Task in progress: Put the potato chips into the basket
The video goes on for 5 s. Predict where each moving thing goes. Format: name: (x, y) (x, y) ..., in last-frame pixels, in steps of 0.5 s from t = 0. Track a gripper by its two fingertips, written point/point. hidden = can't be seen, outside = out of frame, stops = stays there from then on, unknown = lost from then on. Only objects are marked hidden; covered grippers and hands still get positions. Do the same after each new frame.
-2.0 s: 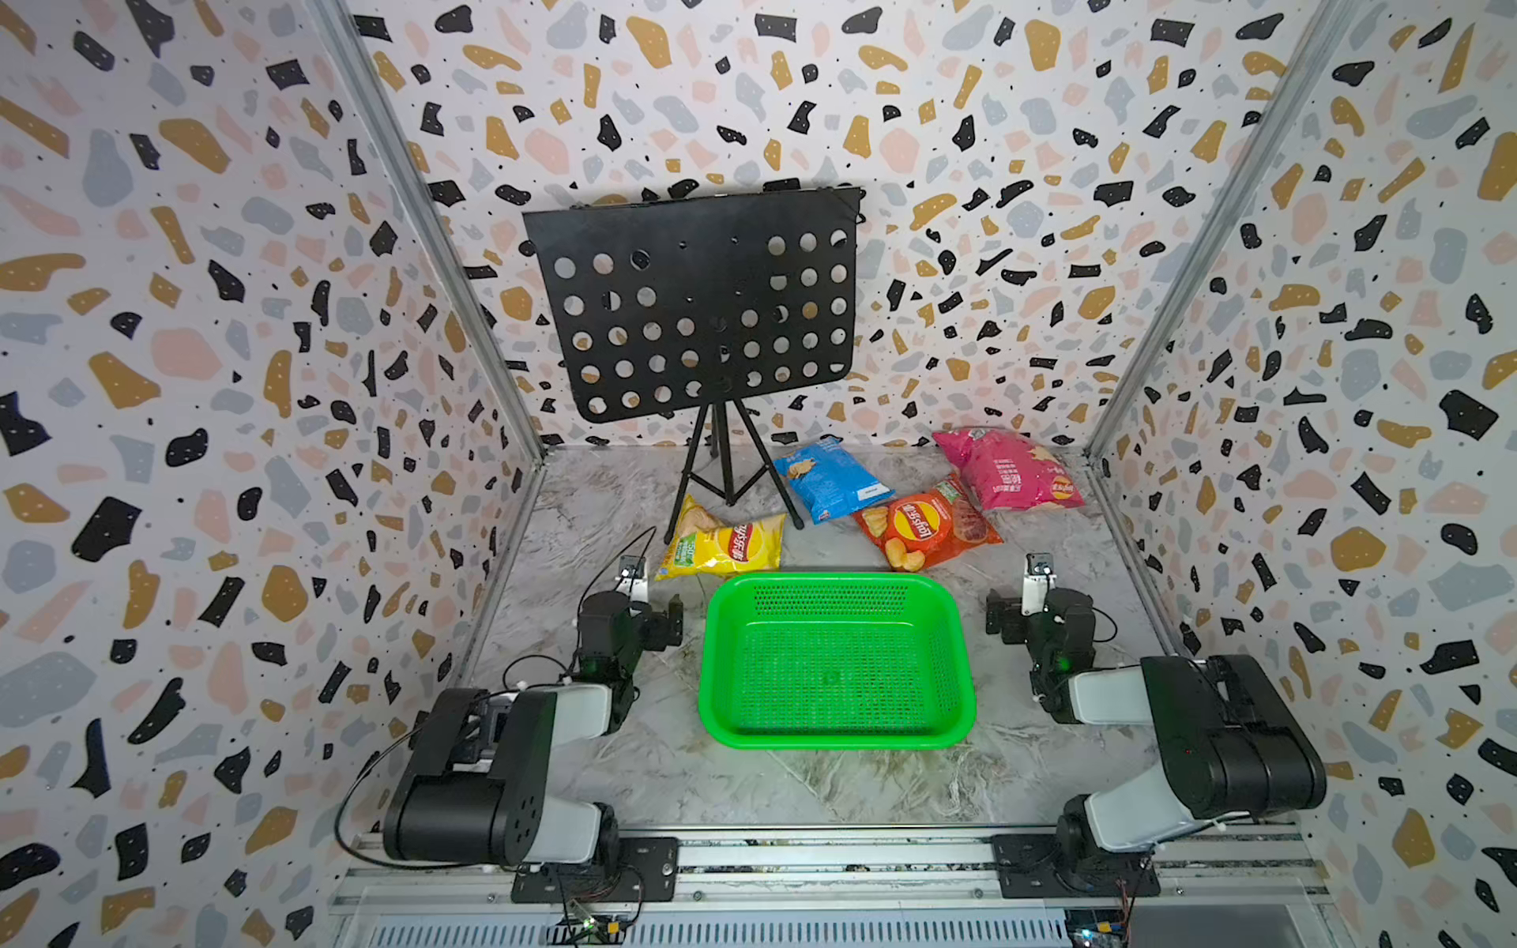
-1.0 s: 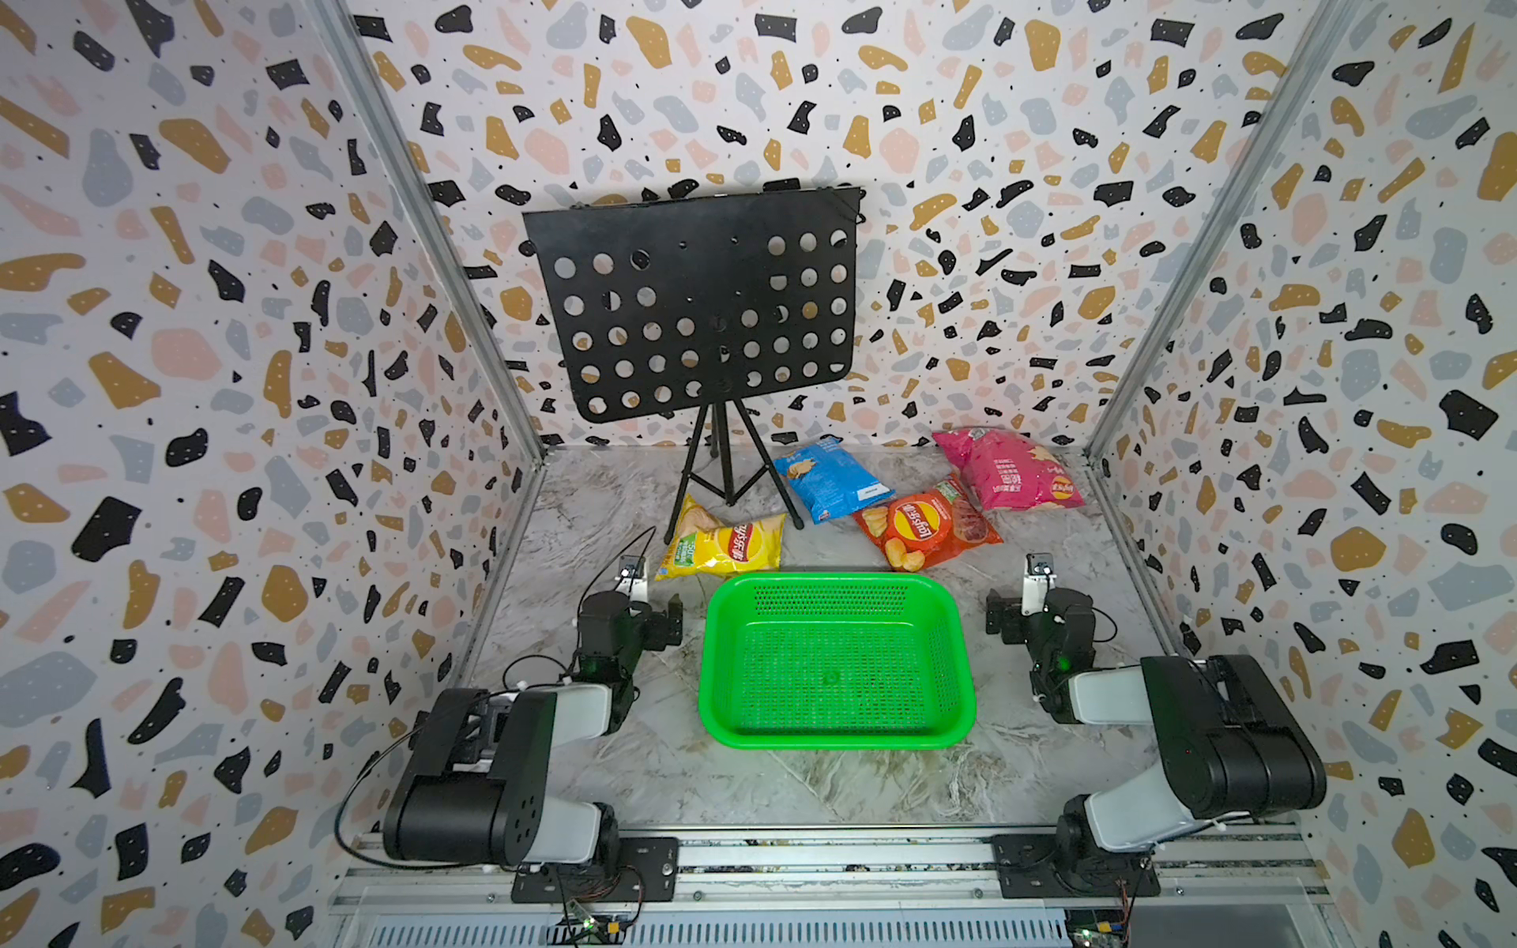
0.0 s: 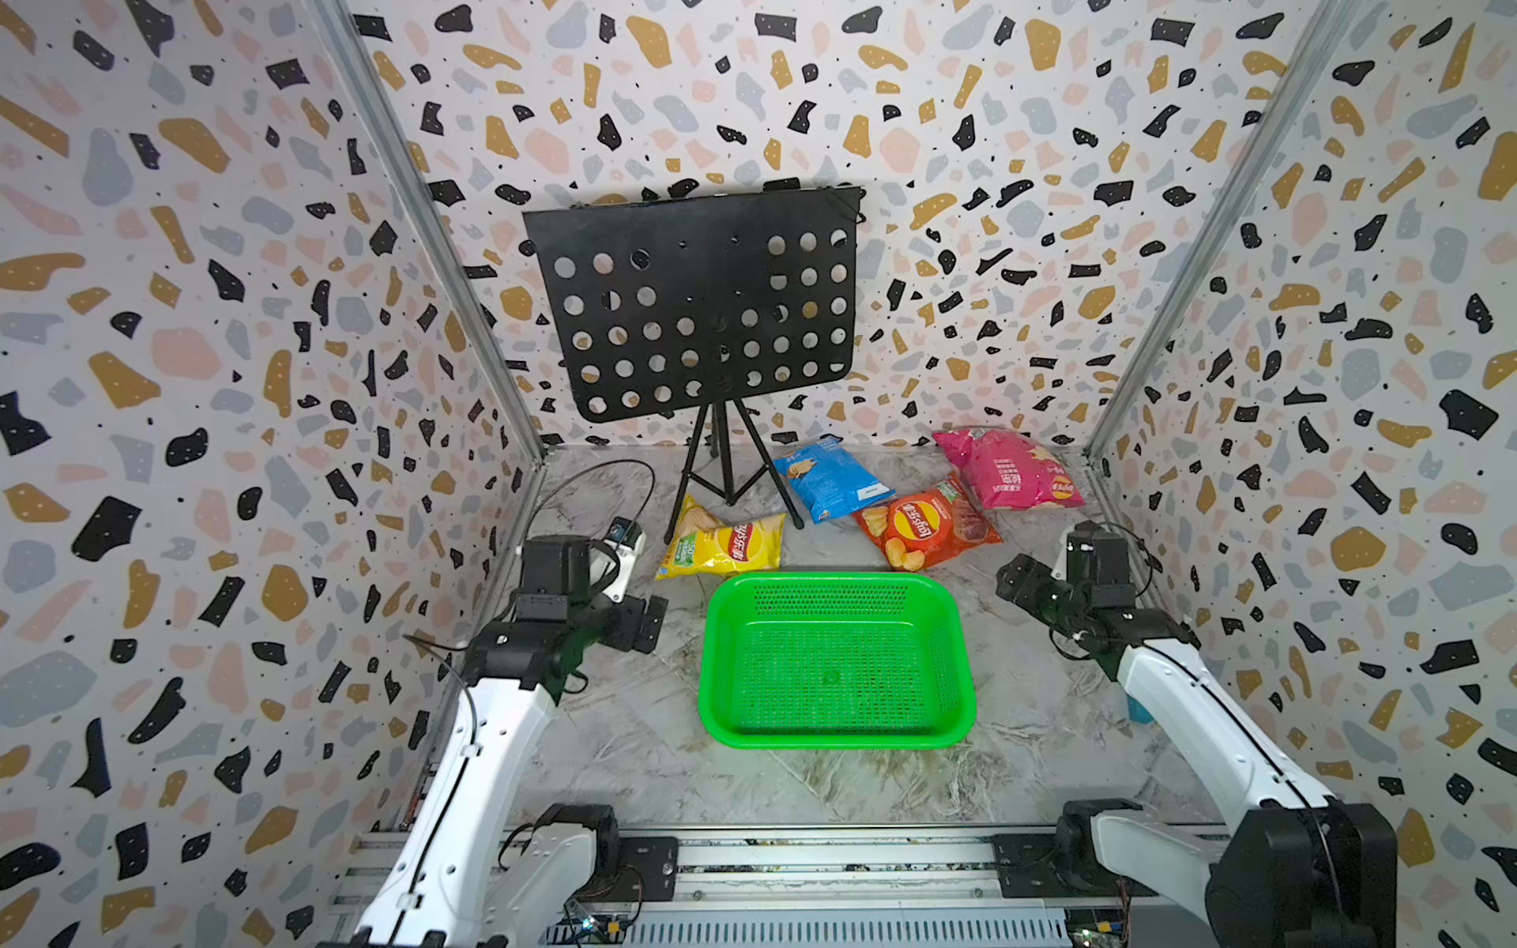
red chip bag: (927, 524) (927, 524) (926, 524) (925, 524) (924, 525) (934, 529) (950, 532) (958, 546) (964, 563) stops
robot's left gripper: (600, 586)/(664, 609) (623, 623)/(681, 647) stops
robot's right gripper: (999, 573)/(1039, 597) (958, 560)/(985, 576) (932, 549)/(959, 563) (928, 535)/(955, 549) (937, 535)/(945, 539) (953, 532)/(953, 532) (965, 524)/(966, 524) (982, 503)/(983, 503) (968, 487)/(968, 488) (968, 559)/(1008, 575) (999, 568)/(1031, 592)

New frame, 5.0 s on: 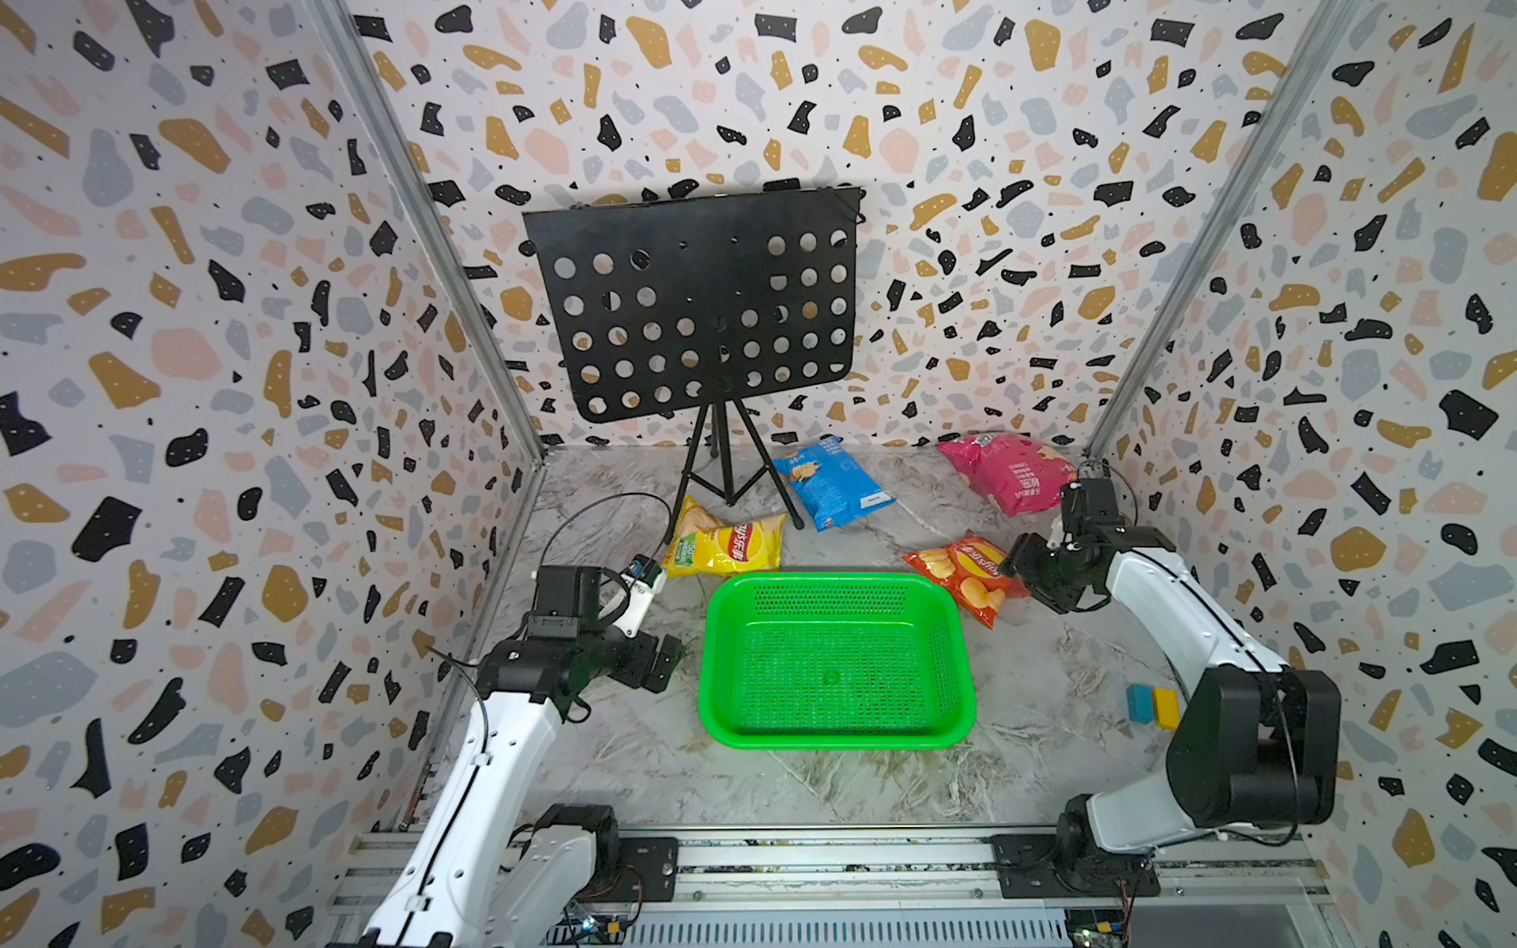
red chip bag: (967, 574) (970, 576) (970, 576) (971, 576) (975, 575) (987, 551) (935, 544) (821, 600) (782, 641) stops
robot's right gripper: (999, 568)/(1031, 592) (1001, 574)/(1007, 578) (1010, 568)/(1011, 569) (995, 580)/(1020, 598) (1003, 578)/(1003, 579) (1028, 543)/(1028, 543) (971, 517)/(972, 517) (833, 602)/(834, 601) (800, 624)/(800, 623) (789, 641)/(790, 641) (789, 640)/(790, 640)

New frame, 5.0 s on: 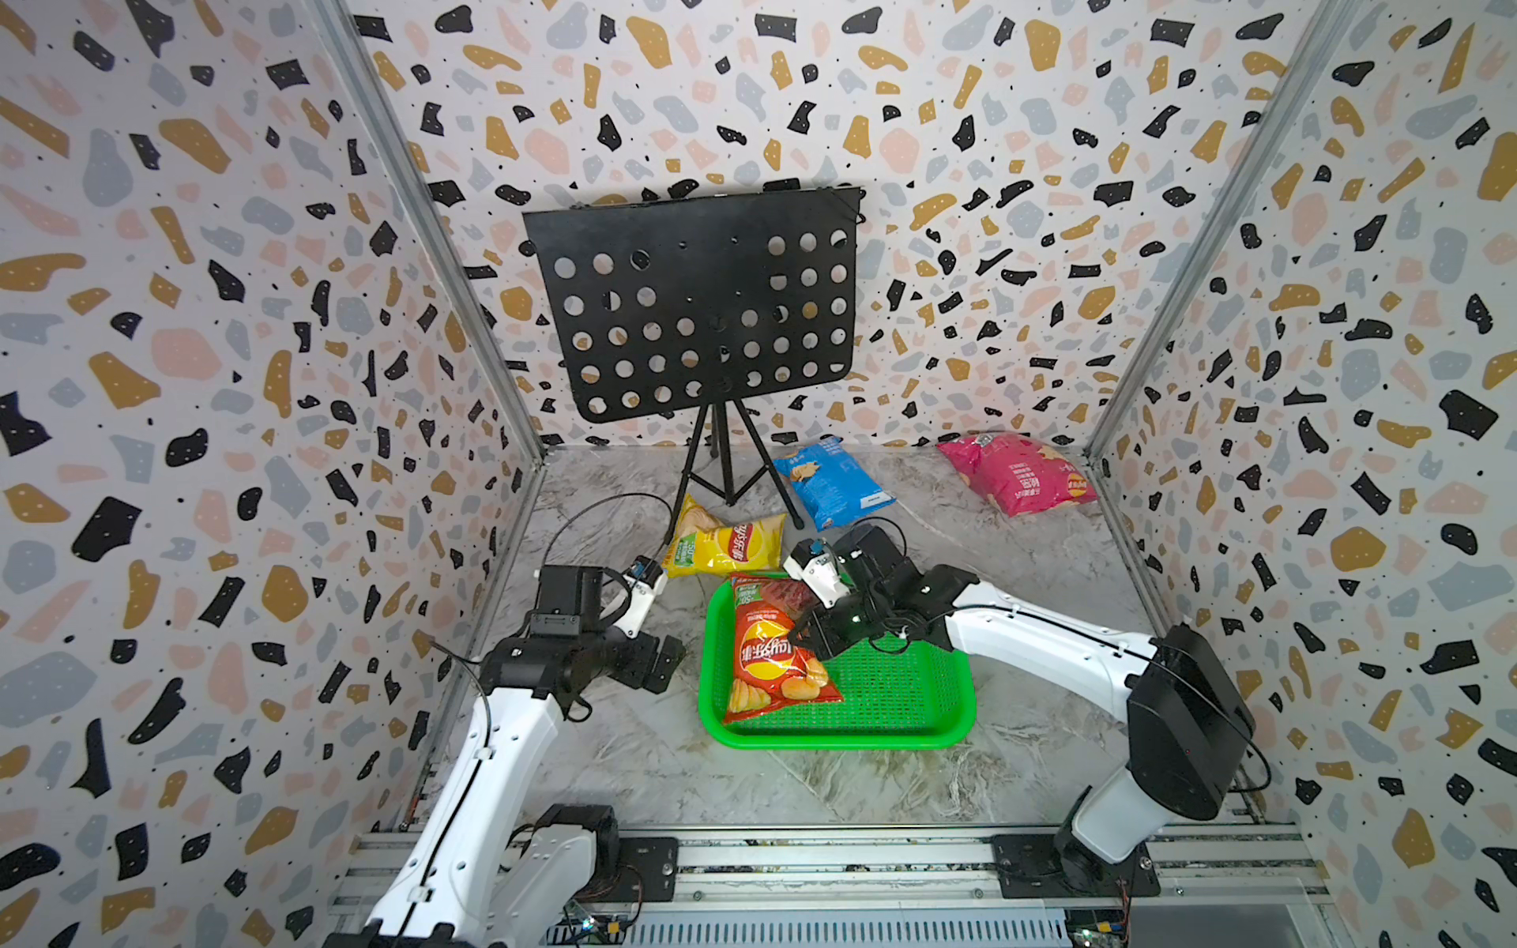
robot's right gripper: (789, 640)/(790, 640) (794, 657)/(805, 653) (807, 626)/(833, 611) (789, 633)/(815, 620) (794, 634)/(823, 622) (778, 621)/(811, 608) (774, 641)/(809, 626) (802, 562)/(841, 554) (884, 499)/(909, 517) (878, 483)/(896, 505) (870, 484)/(884, 504)

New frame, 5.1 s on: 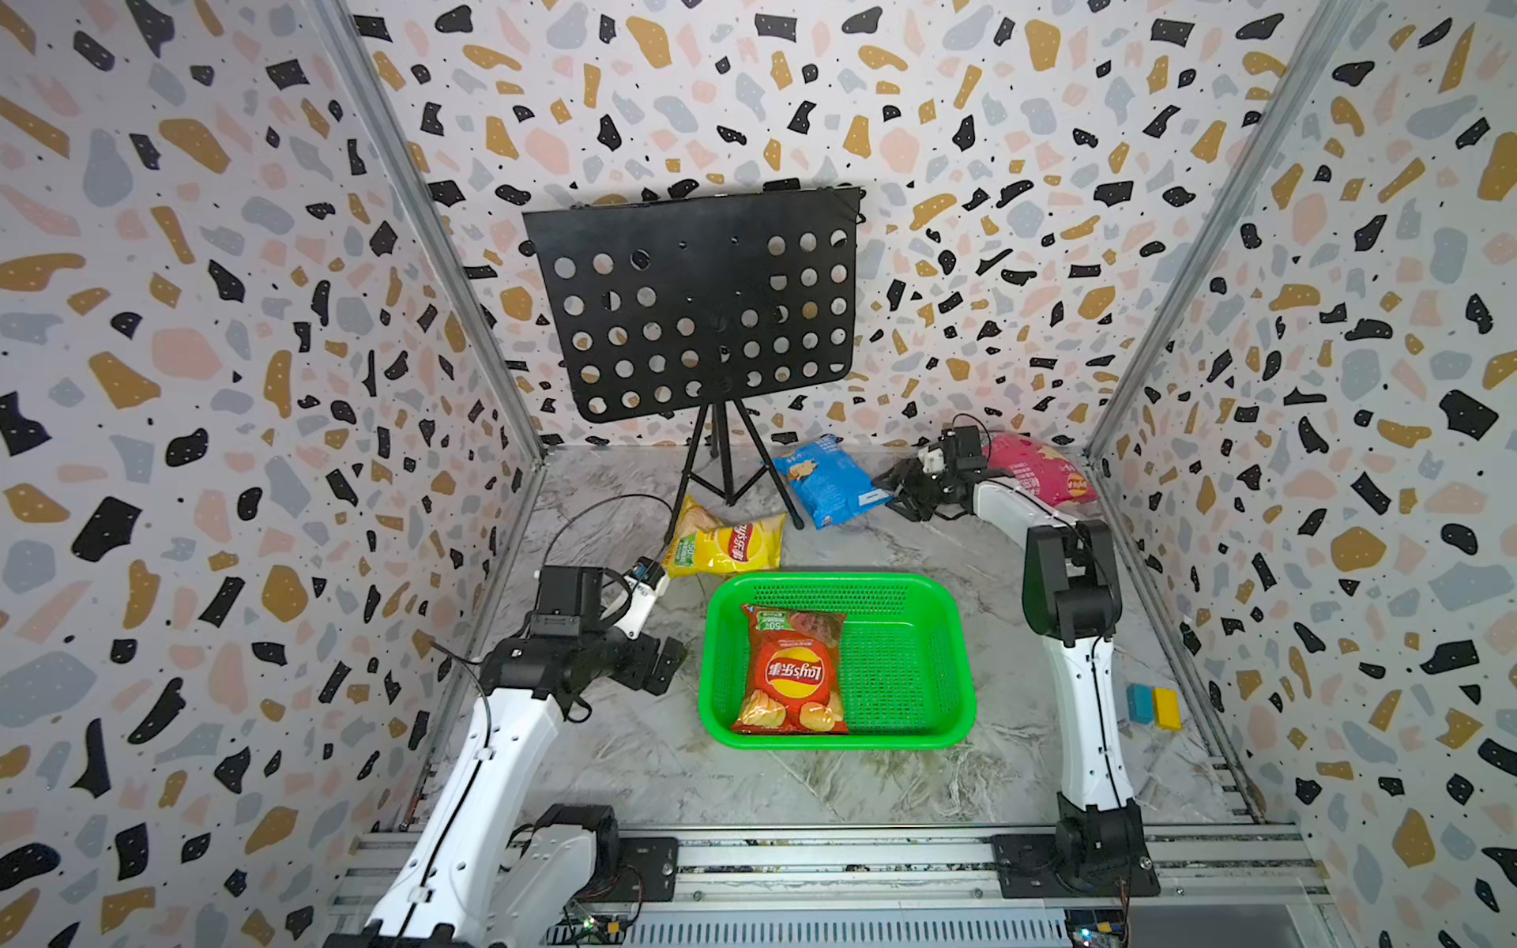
blue chip bag: (832, 483) (830, 481) (864, 469) (897, 478) (889, 528) (864, 552) (857, 552) (849, 544) (846, 556) (836, 582) (840, 588)
robot's left gripper: (628, 628)/(684, 655) (628, 627)/(684, 655) (625, 604)/(679, 642) (693, 573)/(735, 633) (769, 578)/(801, 642) (800, 577)/(830, 636) (816, 571)/(845, 618) (828, 576)/(832, 582) (828, 572)/(829, 573) (833, 598)/(833, 599) (823, 623)/(823, 624)
robot's right gripper: (870, 481)/(883, 501) (876, 490)/(876, 491) (901, 428)/(901, 428) (931, 434)/(931, 435) (909, 480)/(910, 480) (891, 498)/(891, 499) (886, 495)/(887, 496) (894, 491)/(894, 491) (916, 480)/(935, 504) (883, 568)/(915, 558) (860, 652)/(883, 627)

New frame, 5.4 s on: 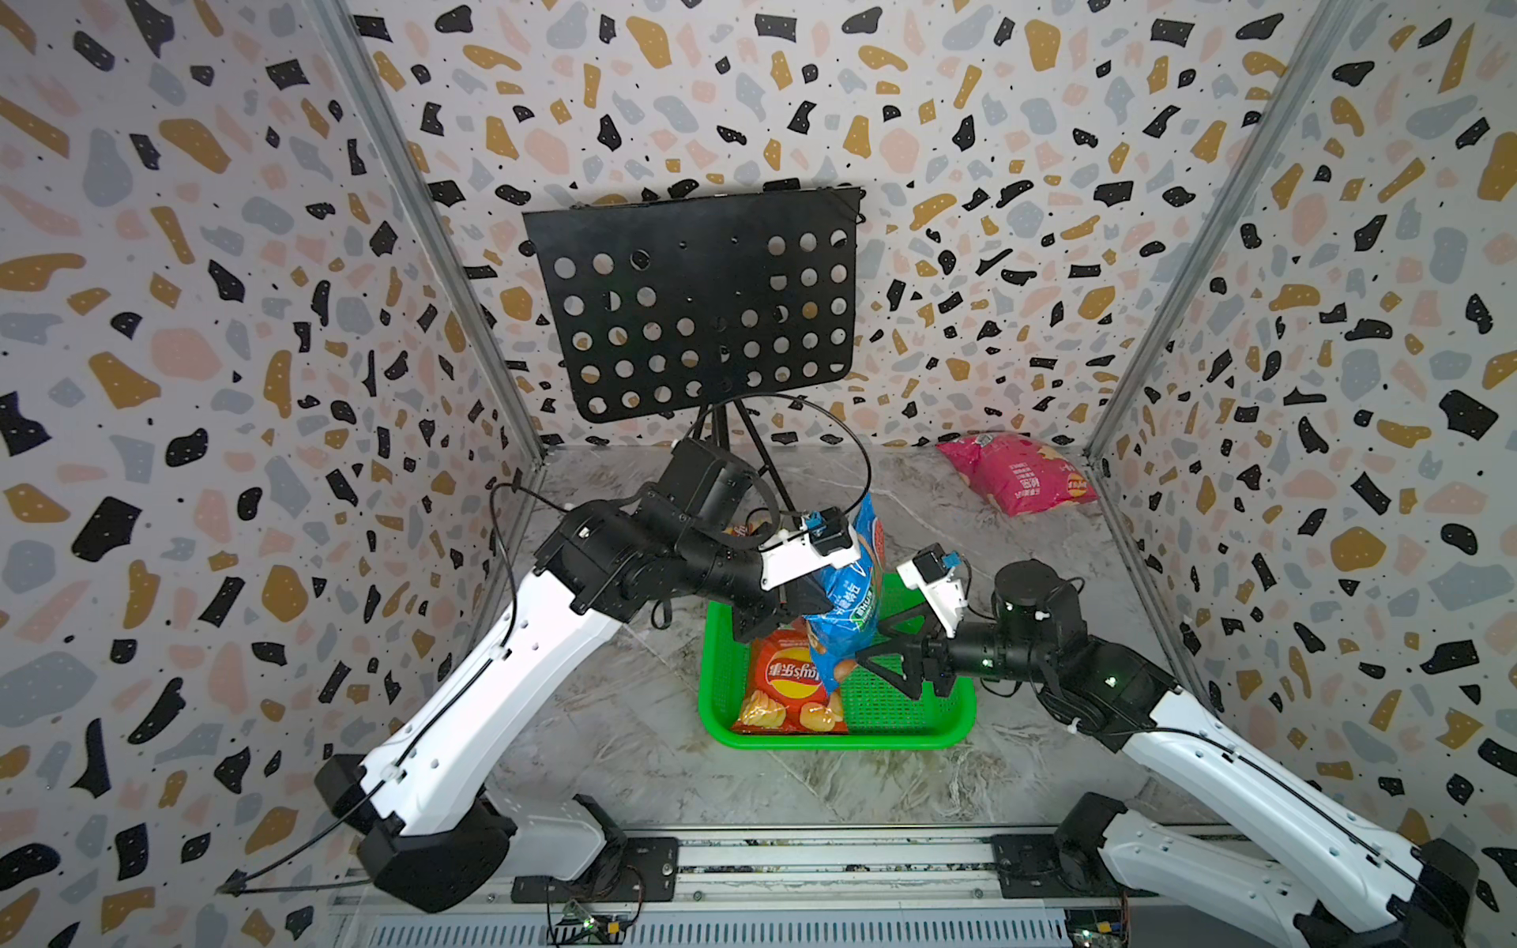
blue chip bag: (844, 592) (839, 585) (835, 576) (837, 578) (894, 566) (915, 607) (901, 619) (894, 626) (888, 653) (882, 661) (879, 664)
robot's left gripper: (831, 607)/(831, 608) (839, 599)/(840, 601) (843, 602)/(843, 603) (841, 598)/(841, 600) (774, 505)/(811, 571) (644, 559)/(701, 588) (622, 613)/(682, 639) stops
robot's right gripper: (856, 656)/(877, 628) (849, 631)/(872, 604) (846, 613)/(856, 600) (858, 603)/(859, 603) (913, 599)/(914, 599) (930, 629)/(931, 629) (911, 635)/(912, 636) (897, 637)/(898, 637) (888, 657)/(889, 658) (870, 662)/(897, 676) (861, 609)/(914, 622)

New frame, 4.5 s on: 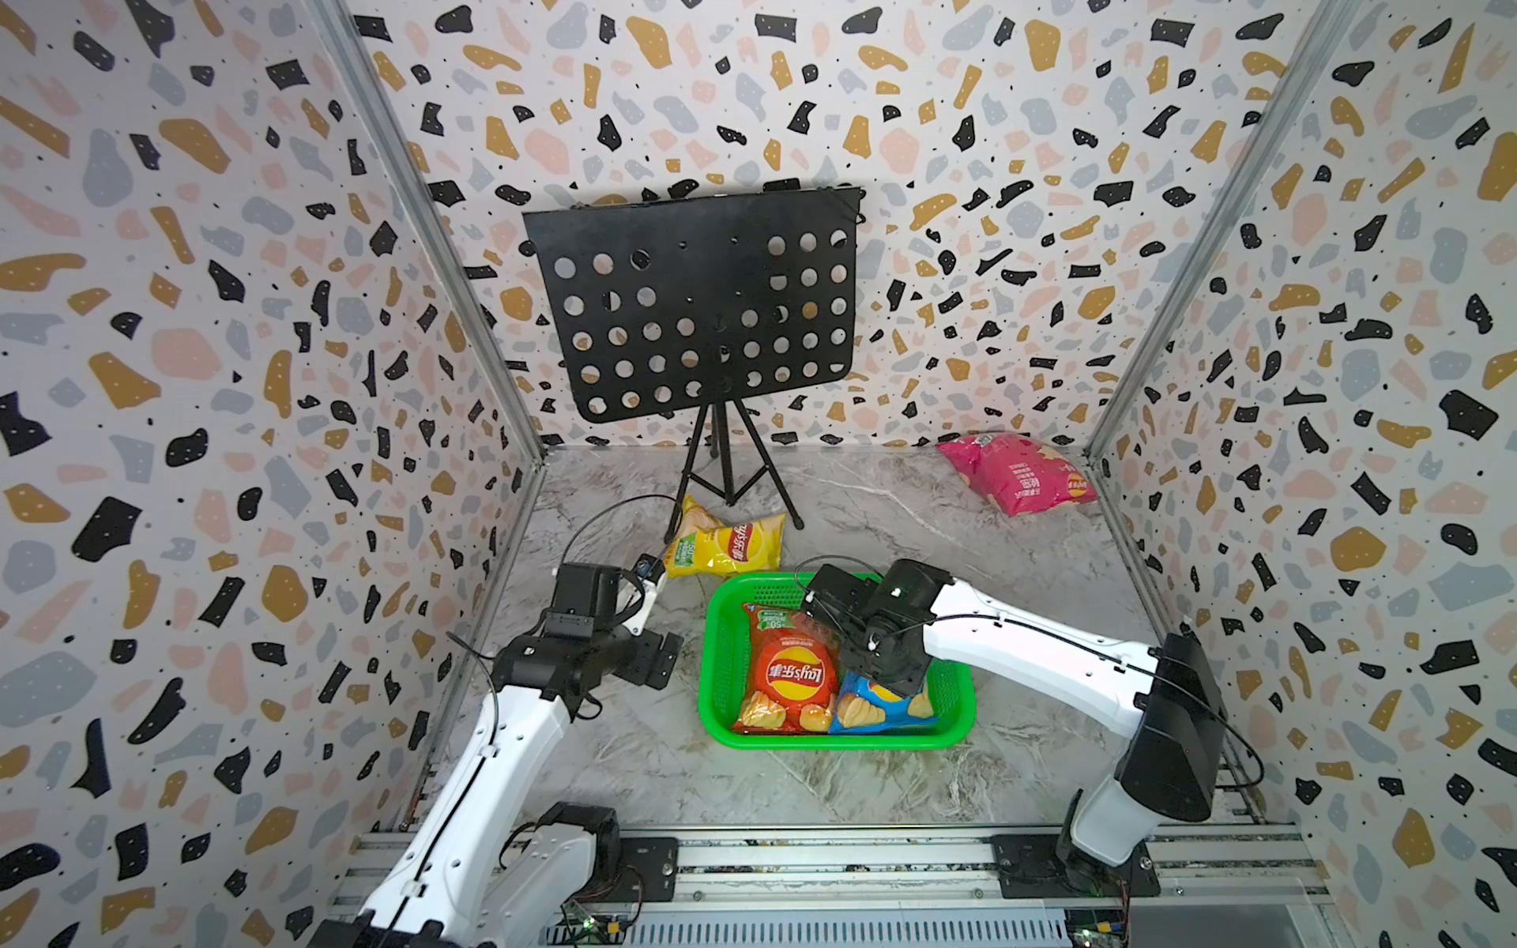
robot's left gripper: (616, 623)/(676, 648) (617, 623)/(677, 648) (618, 623)/(678, 649) (620, 624)/(679, 650) (620, 624)/(679, 650) (621, 624)/(680, 650) (623, 623)/(681, 651) (608, 579)/(665, 594) (635, 573)/(682, 579) (651, 561)/(689, 565) (678, 559)/(683, 560)
robot's right gripper: (870, 662)/(897, 676) (861, 609)/(914, 622) (848, 633)/(891, 620) (861, 640)/(907, 629) (857, 624)/(902, 616) (871, 651)/(881, 650) (862, 657)/(888, 652) (865, 632)/(894, 626) stops

